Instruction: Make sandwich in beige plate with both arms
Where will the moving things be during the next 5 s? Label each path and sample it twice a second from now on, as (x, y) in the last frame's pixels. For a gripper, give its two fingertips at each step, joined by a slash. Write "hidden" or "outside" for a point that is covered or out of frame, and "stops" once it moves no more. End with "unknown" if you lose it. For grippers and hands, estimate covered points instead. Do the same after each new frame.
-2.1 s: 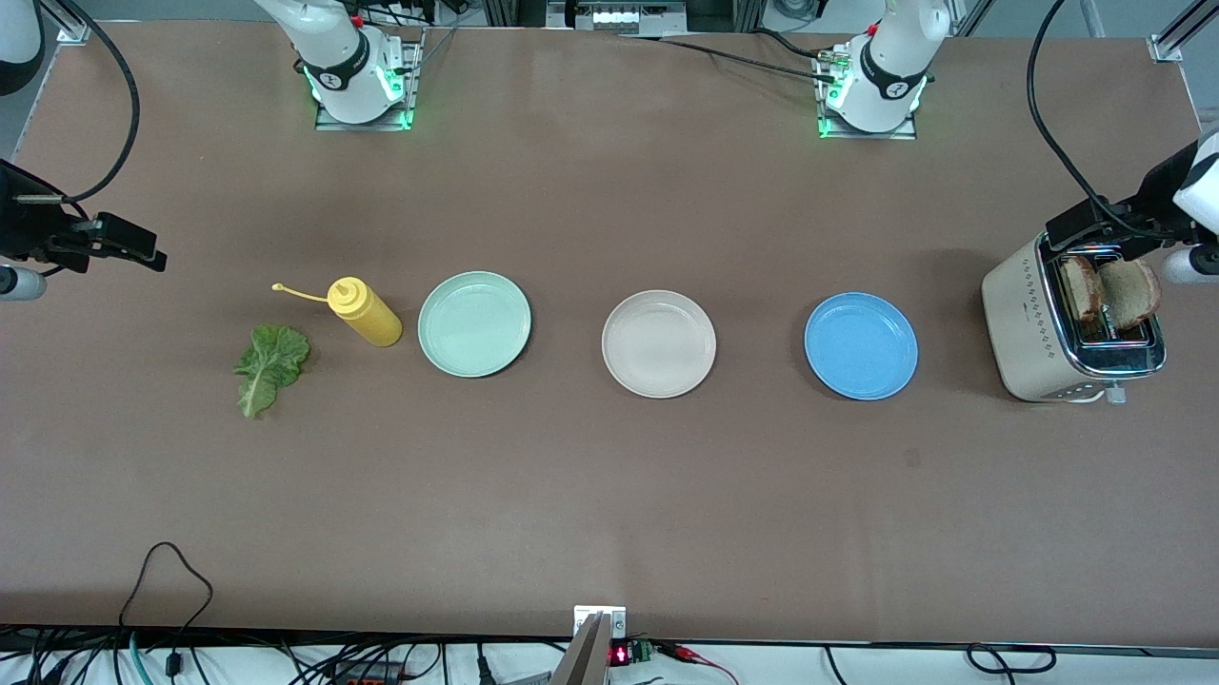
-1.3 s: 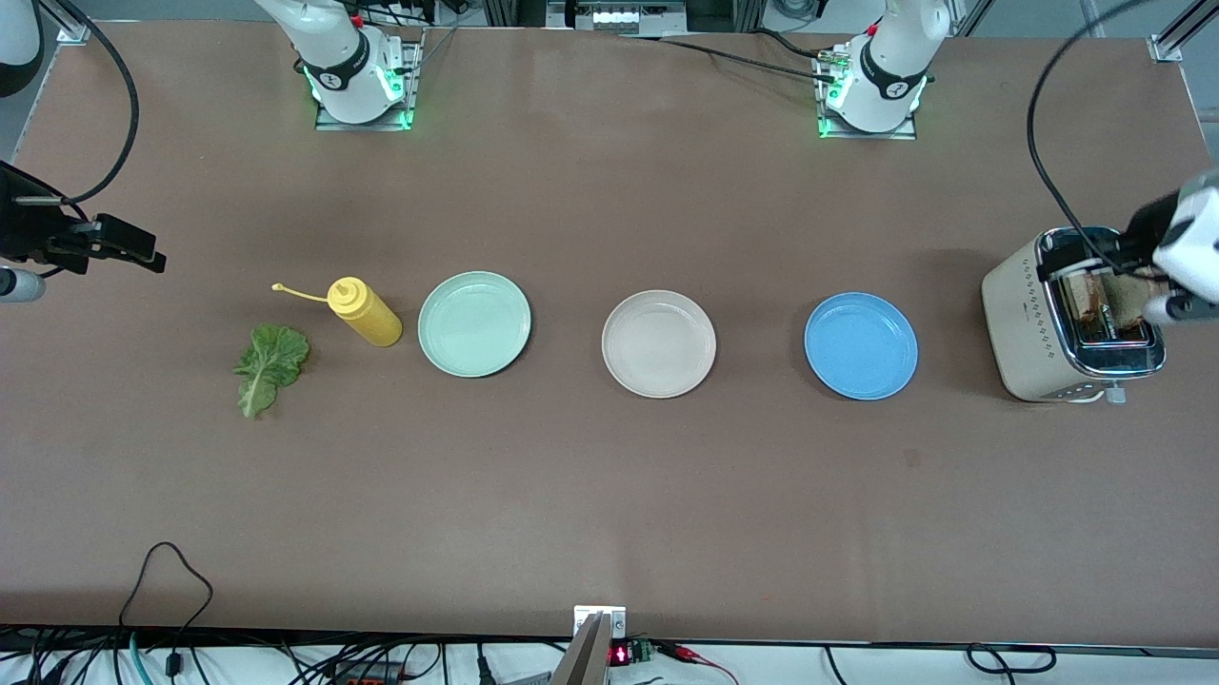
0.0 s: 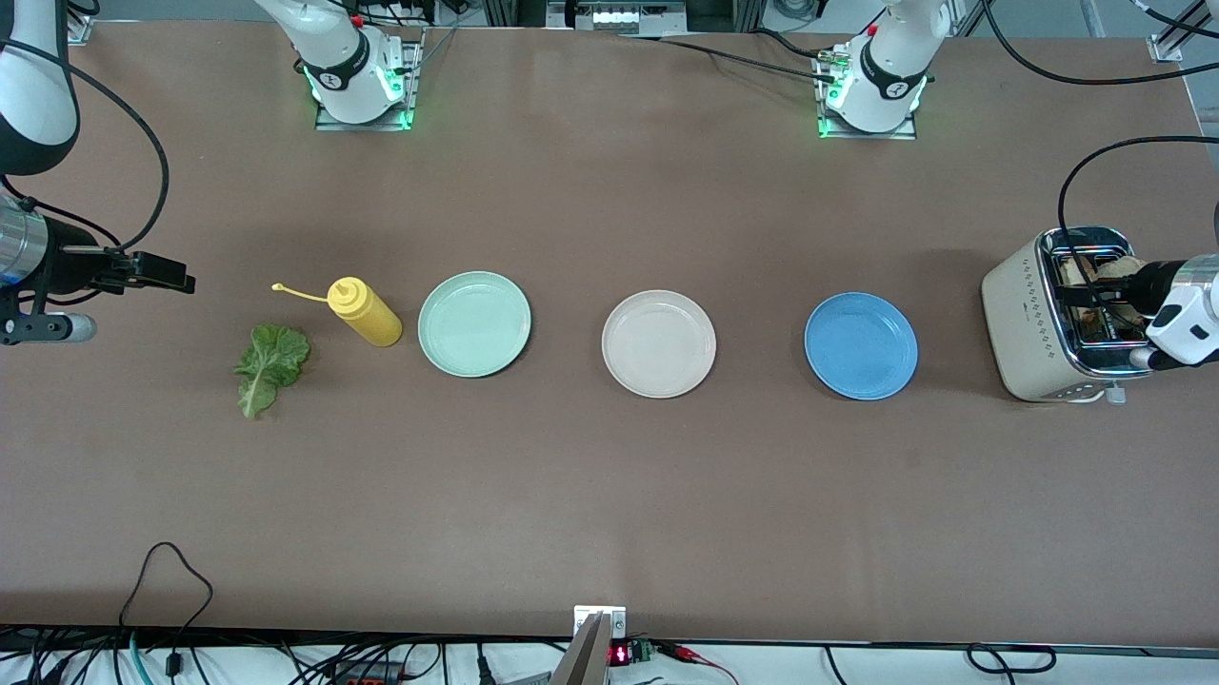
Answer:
bread slice: (1076, 291) (1078, 289) (1101, 274) (1003, 235) (799, 250) (683, 299) (644, 322) (642, 327) (644, 331) (654, 336) (655, 337)
robot's left gripper: (1058, 293)/(1100, 286) (1072, 289)/(1081, 288) (1121, 260)/(1127, 259) (1020, 210)/(1027, 212) (797, 232)/(802, 235) (687, 288)/(691, 289) (651, 311)/(655, 312) (648, 317)/(652, 318) (656, 325)/(666, 327) (687, 347)/(725, 351) (760, 339)/(815, 355)
robot's right gripper: (124, 287)/(189, 286) (133, 272)/(197, 270) (163, 253)/(223, 249) (168, 260)/(223, 235) (193, 284)/(232, 241) (225, 301)/(248, 253) (273, 311)/(286, 260) (311, 335)/(320, 287) (333, 342)/(341, 292) (361, 340)/(367, 289) (375, 340)/(381, 291)

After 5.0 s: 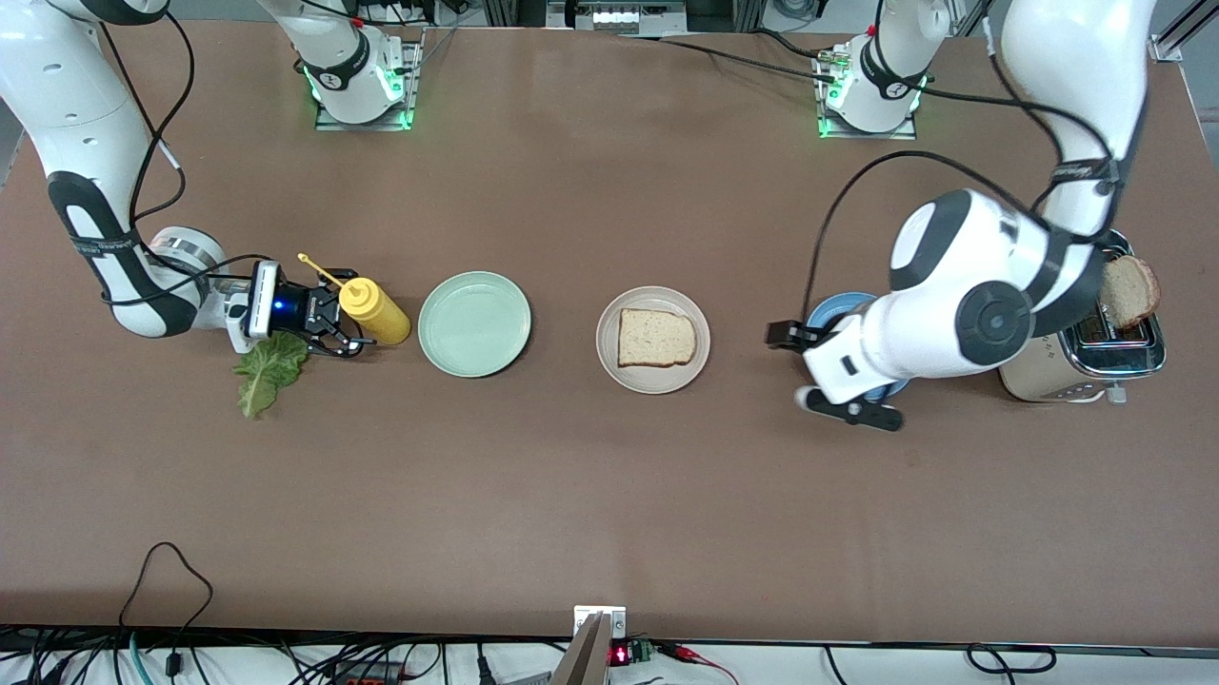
yellow mustard bottle: (375, 312) (364, 322) (353, 333) (395, 341) (462, 335) (524, 317) (544, 296) (557, 295) (500, 306) (390, 322) (334, 326)
robot's left gripper: (770, 341)/(826, 357) (903, 365)/(970, 372) (1025, 332)/(1105, 332) (1039, 286)/(1119, 284) (1037, 276)/(1115, 273) (1040, 274)/(1119, 271) stops
robot's right gripper: (376, 339)/(381, 292) (382, 332)/(385, 302) (362, 348)/(363, 318) (392, 357)/(394, 329) (445, 352)/(451, 324) (502, 326)/(512, 300) (537, 304)/(548, 280) (555, 302)/(565, 279) (512, 326)/(523, 304) (372, 334)/(376, 308) (338, 343)/(336, 319)

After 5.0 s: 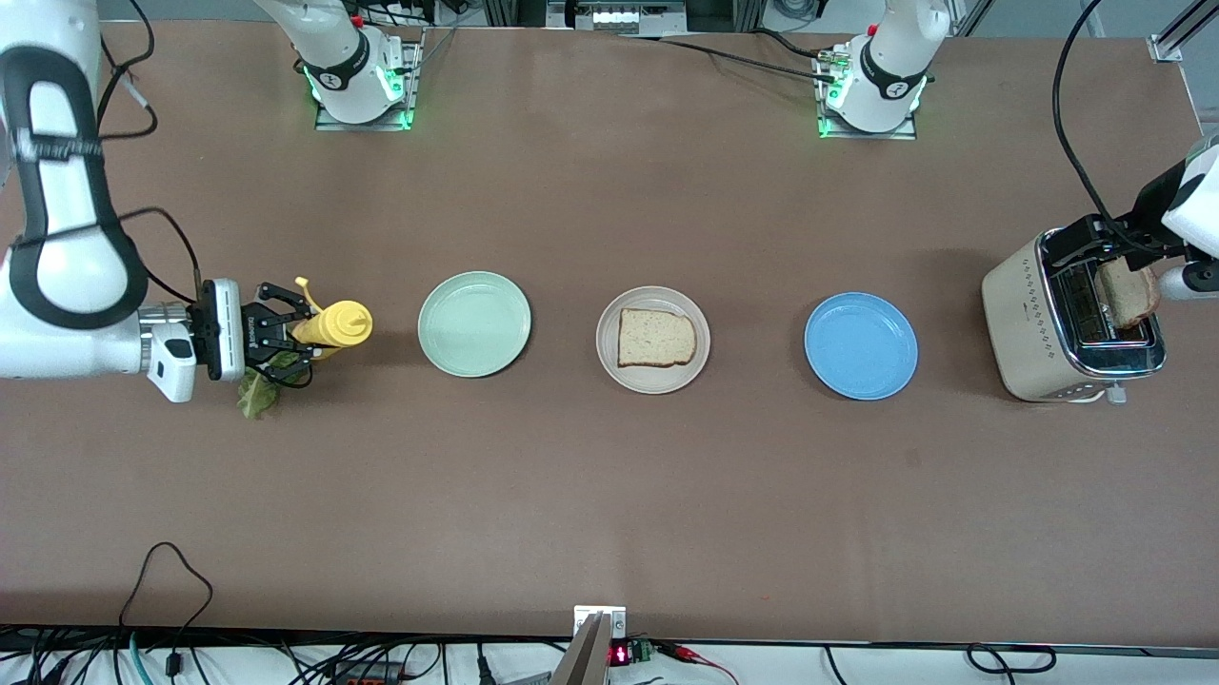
yellow mustard bottle: (333, 325) (354, 335) (372, 335) stops
robot's right gripper: (337, 343)/(335, 318) (367, 347)/(365, 326) (380, 347)/(378, 326) (383, 346)/(382, 325) (382, 355)/(379, 319) (365, 367)/(364, 316) (335, 358)/(335, 307) (274, 357)/(271, 303) (238, 355)/(227, 293) (242, 343)/(239, 284) (193, 323)/(238, 286)

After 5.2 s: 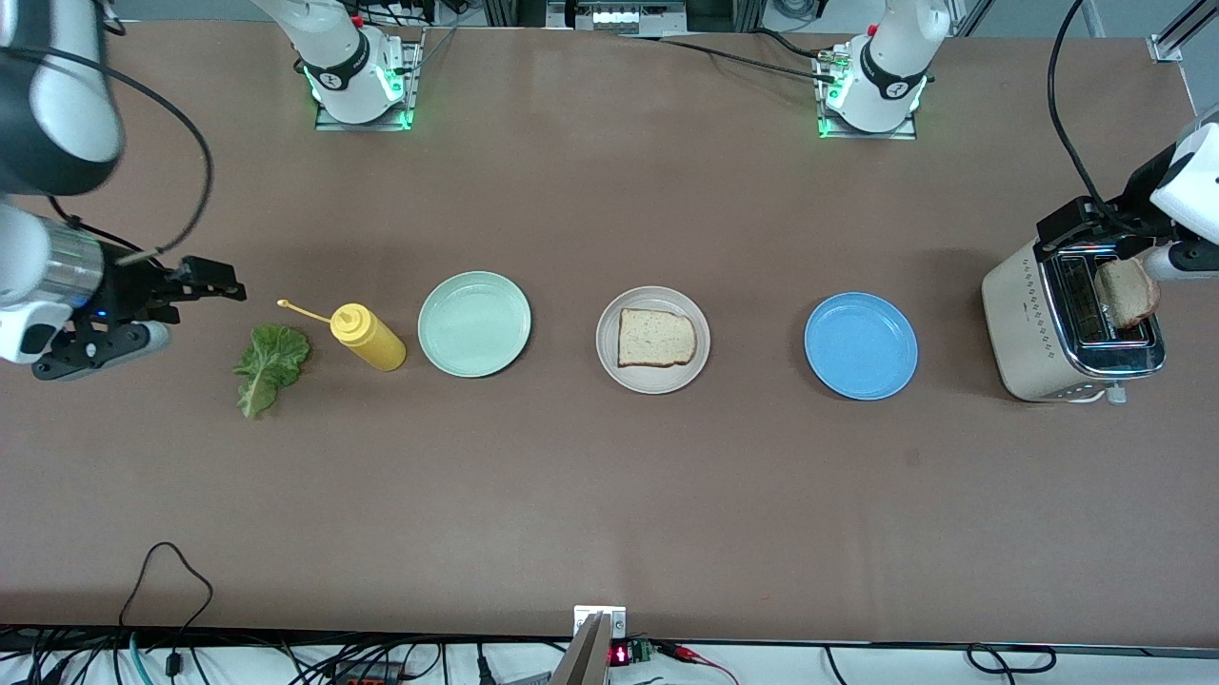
green lettuce leaf: (270, 363) (271, 363) (272, 363) (272, 363) (272, 362) (270, 361) (268, 360) (243, 329) (227, 288) (283, 262) (433, 276)
robot's right gripper: (179, 316)/(240, 294) (162, 327)/(224, 336) (193, 352)/(245, 366) (215, 361)/(264, 375) (221, 371)/(270, 383) (230, 377)/(264, 384) (241, 383)/(248, 383) (209, 366)/(213, 366) (189, 307)/(192, 307) (241, 285)/(245, 285) (416, 294)/(418, 296)

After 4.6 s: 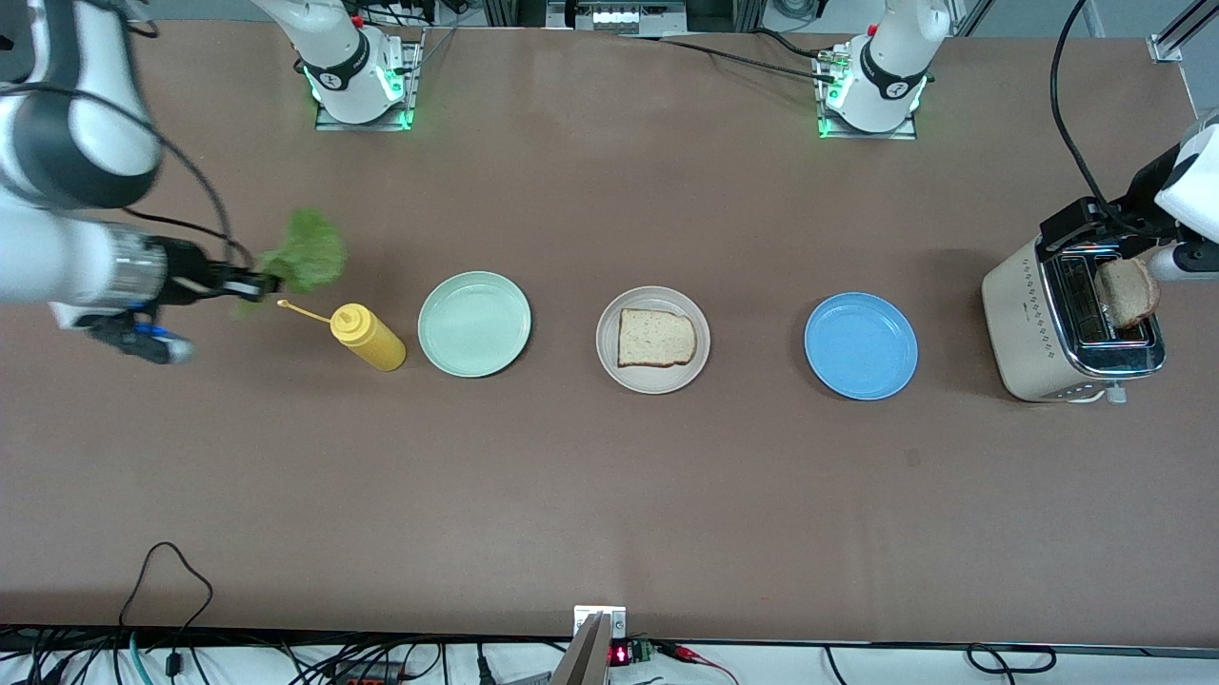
bread slice: (1124, 293) (1124, 293) (1124, 293) (1124, 293) (1124, 293) (1124, 293) (1133, 282) (1146, 266) (1106, 239) (959, 263) (816, 279)
green lettuce leaf: (295, 257) (472, 282) (577, 307) (653, 329) (667, 334) (665, 341) stops
robot's left gripper: (1041, 255)/(1117, 253) (1039, 257)/(1114, 254) (1072, 257)/(1146, 250) (1128, 276)/(1189, 258) (1131, 283)/(1183, 268) (1120, 294)/(1167, 281) (1118, 290)/(1137, 285) (1146, 268)/(1153, 266) (1164, 207)/(1168, 208) (981, 253)/(983, 254) (805, 278)/(807, 280)
robot's right gripper: (280, 283)/(283, 285) (448, 296)/(450, 299) (569, 311)/(571, 314) (622, 327)/(623, 329) (642, 332)/(643, 335) (639, 326)/(648, 353) (592, 317)/(613, 363) (447, 295)/(491, 330) (219, 263)/(277, 279) (76, 252)/(150, 255) (98, 254)/(172, 255)

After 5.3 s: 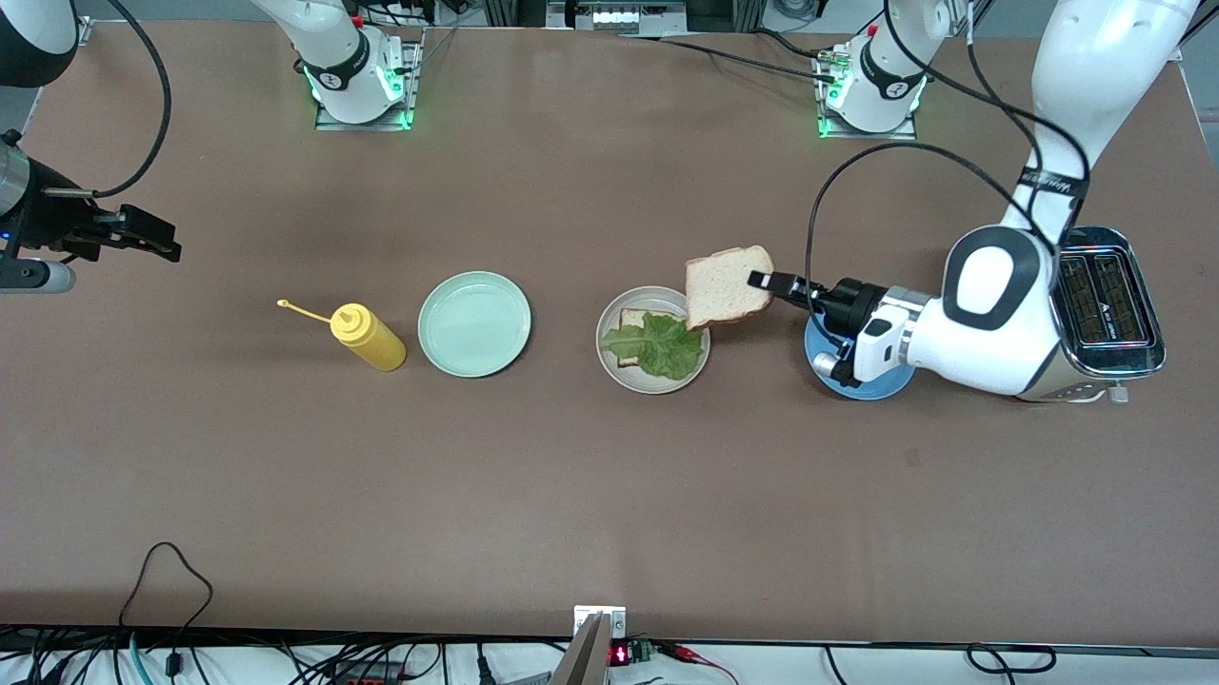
bread slice: (728, 285) (696, 308) (676, 320) (666, 325) (658, 329) (659, 335) (659, 341) stops
robot's left gripper: (748, 278)/(750, 279) (717, 299)/(719, 300) (693, 317)/(695, 318) (678, 320)/(680, 321) (676, 320)/(678, 322) (678, 325)/(680, 326) (676, 334)/(681, 337) (690, 352)/(708, 366) (702, 359)/(722, 376) (762, 360)/(794, 380) (825, 360)/(875, 380)

